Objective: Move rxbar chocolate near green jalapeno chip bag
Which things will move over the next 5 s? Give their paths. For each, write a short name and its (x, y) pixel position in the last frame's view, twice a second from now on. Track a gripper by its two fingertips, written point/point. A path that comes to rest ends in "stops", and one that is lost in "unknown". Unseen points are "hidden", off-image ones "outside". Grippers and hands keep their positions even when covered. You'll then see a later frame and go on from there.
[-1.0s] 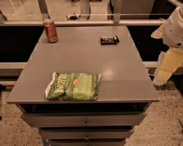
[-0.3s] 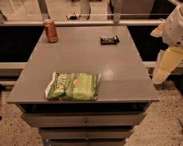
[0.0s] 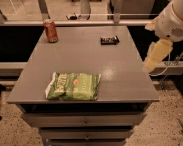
black rxbar chocolate bar: (110, 41) (110, 41) (110, 41) (110, 41) (110, 41) (110, 41) (109, 40) (109, 37) (104, 36) (104, 44) (103, 54)
robot gripper: (146, 71)/(144, 68) (130, 57)/(129, 55) (122, 50)/(121, 48) (117, 46)/(117, 44) (115, 44)/(114, 42) (113, 43)/(112, 40) (112, 41)/(112, 39) (113, 35)/(113, 32) (109, 32)/(109, 29) (110, 38)/(109, 36) (109, 47)/(108, 44)

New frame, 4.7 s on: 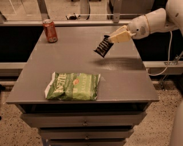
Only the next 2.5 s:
black rxbar chocolate bar: (104, 47) (103, 58) (102, 69) (100, 78) (100, 80) (101, 80)
robot gripper: (110, 41)/(110, 38) (108, 51)/(107, 48) (107, 61)/(105, 57) (103, 69)/(101, 65) (101, 78)/(94, 66) (113, 80)/(100, 56)

